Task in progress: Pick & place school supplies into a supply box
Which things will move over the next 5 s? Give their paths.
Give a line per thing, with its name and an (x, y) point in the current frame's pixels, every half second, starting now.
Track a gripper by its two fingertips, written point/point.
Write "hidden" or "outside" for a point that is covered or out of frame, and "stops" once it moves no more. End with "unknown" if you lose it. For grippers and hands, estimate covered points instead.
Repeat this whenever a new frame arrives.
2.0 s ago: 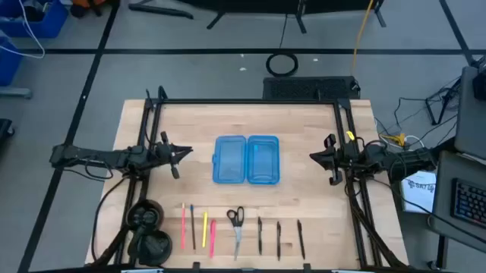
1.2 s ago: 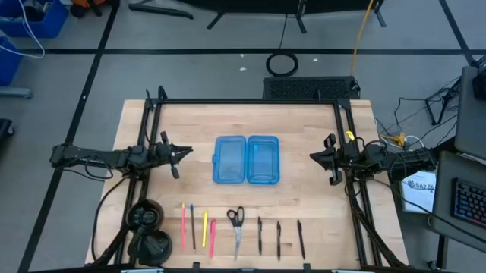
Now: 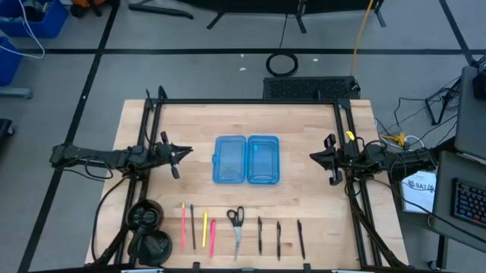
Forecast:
robot's left gripper: (192, 148)/(193, 149) (192, 148)/(193, 149) (192, 148)/(193, 149) (192, 148)/(193, 149) (193, 148)/(193, 149) (193, 151)/(193, 152) (195, 150)/(196, 152) (203, 169)/(204, 170) (196, 180)/(197, 181) (191, 195)/(192, 196) (186, 202)/(187, 203)

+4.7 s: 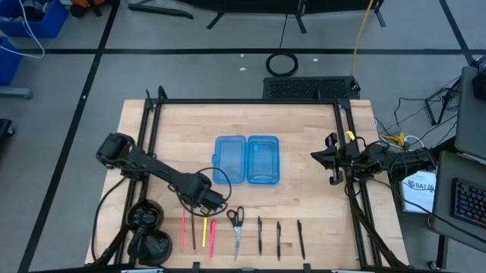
pink pencil: (183, 227) (183, 227) (183, 227) (183, 227) (183, 227) (184, 224) (190, 213) (196, 201) (211, 187) (243, 168) (257, 157)
robot's left gripper: (189, 199)/(190, 200) (181, 202)/(182, 203) (175, 199)/(186, 203) (174, 199)/(184, 203) (178, 204)/(186, 207) (186, 204)/(188, 205) (186, 200)/(187, 200) (189, 183)/(189, 183) (228, 156)/(228, 156) (259, 143)/(259, 143) (261, 135)/(262, 135)

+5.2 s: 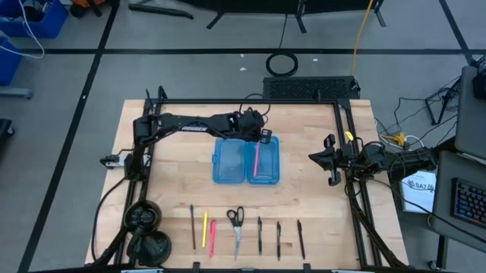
pink pencil: (257, 155) (255, 155) (254, 159) (253, 159) stops
robot's left gripper: (260, 133)/(260, 133) (258, 133)/(258, 133) (257, 139)/(258, 139) (256, 138)/(256, 138) (256, 139)/(256, 139) (256, 145)/(256, 145) (256, 144)/(260, 146) (263, 134)/(268, 138) (215, 104)/(215, 104) (203, 146)/(203, 146) (205, 159)/(205, 159)

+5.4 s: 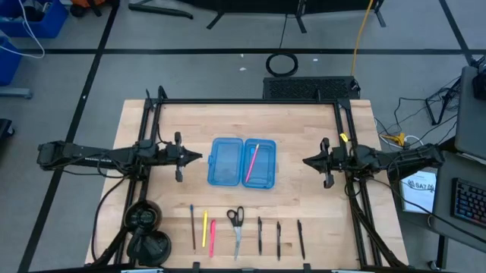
black pen: (301, 239) (301, 239) hidden hidden hidden hidden hidden hidden (298, 188) (295, 168) (278, 156)
robot's right gripper: (302, 162)/(302, 162) (294, 157)/(294, 157) (283, 214)/(283, 214) (294, 246)/(294, 246) (299, 239)/(306, 236) (297, 242)/(306, 239) (307, 236)/(310, 235) (304, 228)/(305, 228) (293, 206)/(294, 205) (299, 161)/(300, 160) (266, 153)/(267, 153)

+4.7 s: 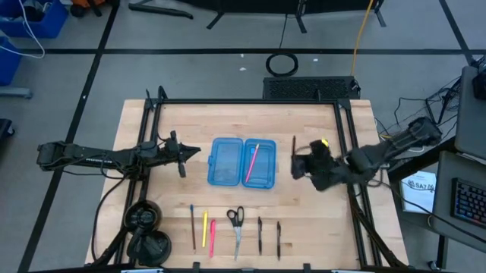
black pen: (293, 155) (268, 157) (257, 159) (255, 158) (257, 158) (258, 159) (256, 159) stops
robot's right gripper: (290, 156)/(291, 156) (259, 156)/(260, 156) (258, 155)/(259, 155) (252, 162)/(253, 161) (256, 159)/(257, 159) (258, 160)/(260, 160) (254, 158)/(256, 158) (251, 160)/(254, 159) (253, 160)/(256, 158) (254, 163)/(254, 163) (251, 149)/(251, 149)

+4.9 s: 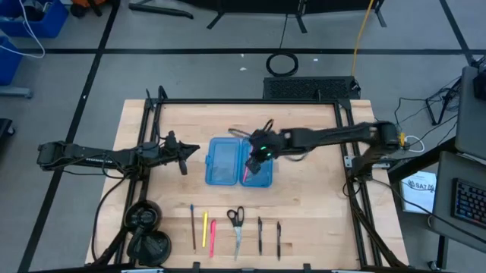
robot's left gripper: (200, 146)/(200, 147) (199, 143)/(199, 144) (199, 131)/(199, 131) (212, 161)/(212, 161) (209, 187)/(209, 188) (204, 202)/(205, 202) (193, 205)/(194, 206) (190, 199)/(200, 203) (185, 207)/(196, 208) (190, 208)/(195, 208) (195, 205)/(196, 205)
robot's right gripper: (249, 153)/(249, 153) (275, 147)/(275, 147) (284, 154)/(284, 154) (290, 157)/(290, 157) stops

